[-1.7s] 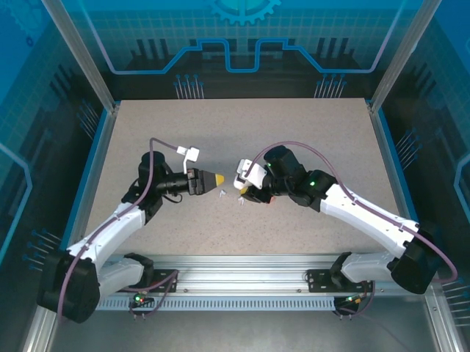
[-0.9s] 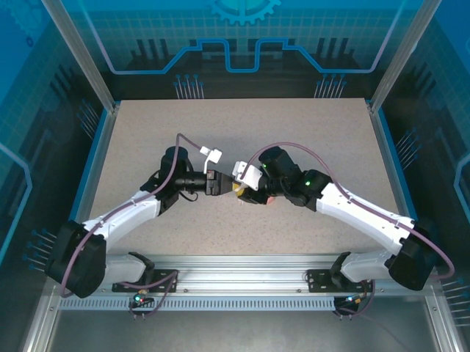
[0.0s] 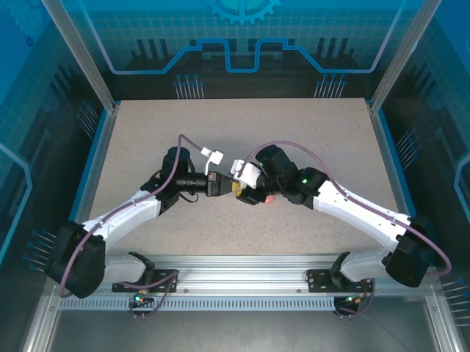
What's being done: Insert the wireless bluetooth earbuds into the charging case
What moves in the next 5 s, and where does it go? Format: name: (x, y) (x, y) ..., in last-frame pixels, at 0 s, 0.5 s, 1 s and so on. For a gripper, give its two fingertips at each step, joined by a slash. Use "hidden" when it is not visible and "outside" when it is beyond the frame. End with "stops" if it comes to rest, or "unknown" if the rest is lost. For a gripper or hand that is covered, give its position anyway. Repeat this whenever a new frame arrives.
white charging case: (238, 183) (239, 183) (240, 189) (239, 190) (238, 189) (238, 187) (221, 185) (211, 185) stops
robot's left gripper: (238, 185)/(239, 185) (237, 183)/(239, 186) (238, 190)/(240, 195) (238, 191)/(239, 197) (237, 193)/(239, 198) (236, 191)/(238, 196) (215, 188)/(218, 193) (210, 190)/(213, 195) stops
robot's right gripper: (238, 192)/(244, 176) (253, 199)/(266, 171) (249, 200)/(260, 171) (245, 193)/(253, 166) (246, 185)/(257, 158) (253, 176)/(269, 149) (261, 170)/(278, 161) (240, 190)/(251, 185) (233, 201)/(244, 196) stops

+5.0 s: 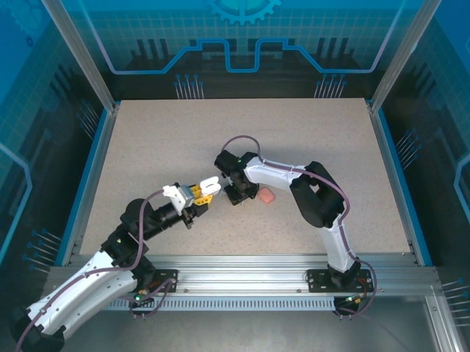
white charging case: (210, 186) (210, 186) (214, 185) (226, 185) (235, 183) (238, 181) (227, 181) (219, 181) stops
white earbud: (241, 199) hidden hidden hidden hidden (256, 201) hidden hidden hidden hidden (250, 197)
robot's left gripper: (209, 190)/(212, 195) (209, 190)/(212, 195) (211, 190)/(215, 195) (223, 187)/(227, 191) (237, 189)/(239, 193) (238, 186)/(240, 191) (226, 185)/(230, 189) (215, 185)/(219, 189) stops
robot's right gripper: (237, 201)/(244, 197) (238, 201)/(243, 198) (247, 193)/(252, 190) (259, 171)/(264, 168) (253, 172)/(258, 168) (246, 179)/(251, 175) (258, 182)/(268, 177) (251, 204)/(260, 201) (247, 205)/(260, 200) (241, 200)/(253, 194) (234, 197)/(246, 190)

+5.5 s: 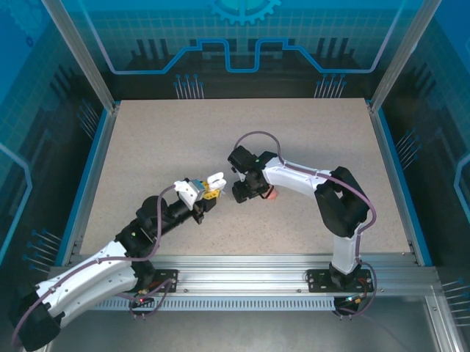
robot's right gripper: (241, 198)/(253, 192) (242, 202)/(255, 197) (242, 203)/(255, 199) (240, 204)/(253, 199) (241, 205)/(254, 201) (244, 207)/(257, 203) (245, 202)/(258, 198) (249, 197)/(258, 195) (247, 198)/(256, 195) (245, 196)/(254, 194) (244, 196)/(253, 193)

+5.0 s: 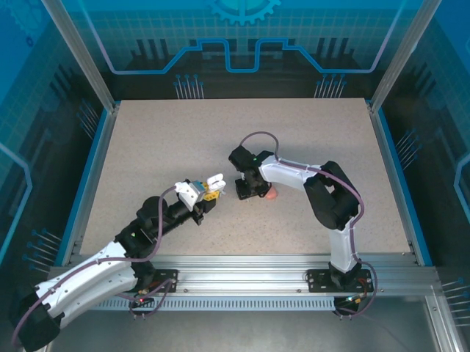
robot's right gripper: (244, 196)/(253, 193) (245, 194)/(255, 191) (245, 194)/(254, 192) (244, 196)/(254, 194) (243, 197)/(252, 195) (237, 196)/(246, 194) (245, 199)/(255, 193) (247, 200)/(254, 191) (243, 203)/(251, 194) (239, 204)/(247, 196) (241, 209)/(248, 201)

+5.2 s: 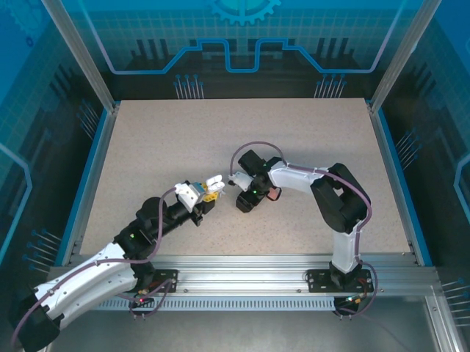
white charging case: (214, 184) (214, 184) (214, 184) (214, 184) (214, 184) (214, 184) (214, 184) (215, 184) (219, 185) (226, 185) (242, 187)
robot's left gripper: (213, 188)/(217, 193) (213, 188)/(217, 193) (213, 188)/(217, 193) (213, 188)/(217, 193) (213, 188)/(217, 193) (213, 188)/(217, 193) (213, 188)/(217, 193) (213, 188)/(217, 193) (214, 189)/(218, 193) (224, 190)/(227, 194) (241, 191)/(243, 196)
robot's right gripper: (242, 208)/(248, 201) (243, 206)/(248, 201) (242, 206)/(248, 200) (241, 204)/(247, 196) (242, 204)/(246, 199) (242, 204)/(246, 198) (243, 205)/(247, 199) (243, 204)/(247, 199) (246, 197)/(249, 194) (263, 181)/(265, 176) (272, 178)/(274, 172)

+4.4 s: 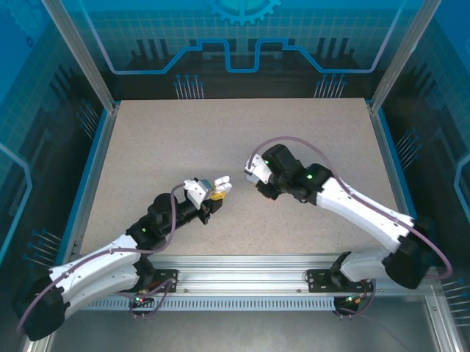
white charging case: (222, 185) (238, 187) (242, 184) (243, 183) (242, 183) (242, 183) hidden hidden (248, 180) (240, 176) (222, 179)
white earbud: hidden hidden hidden hidden hidden hidden hidden hidden (248, 181) (242, 179) (223, 182)
robot's left gripper: (221, 189)/(224, 193) (239, 192)/(241, 197) (246, 186)/(248, 191) (247, 187)/(249, 192) (248, 186)/(250, 191) (248, 187)/(250, 192) (249, 187)/(251, 192) (250, 185)/(252, 190) (248, 183)/(251, 188) (239, 180)/(241, 186) (221, 183)/(224, 189)
robot's right gripper: (260, 183)/(263, 179) (270, 180)/(272, 175) (268, 179)/(269, 173) (265, 179)/(266, 174) (264, 181)/(264, 176) (263, 183)/(263, 178) (261, 186)/(261, 179) (255, 188)/(255, 175) (269, 193)/(274, 163) (267, 183)/(283, 166) (231, 193)/(244, 188)

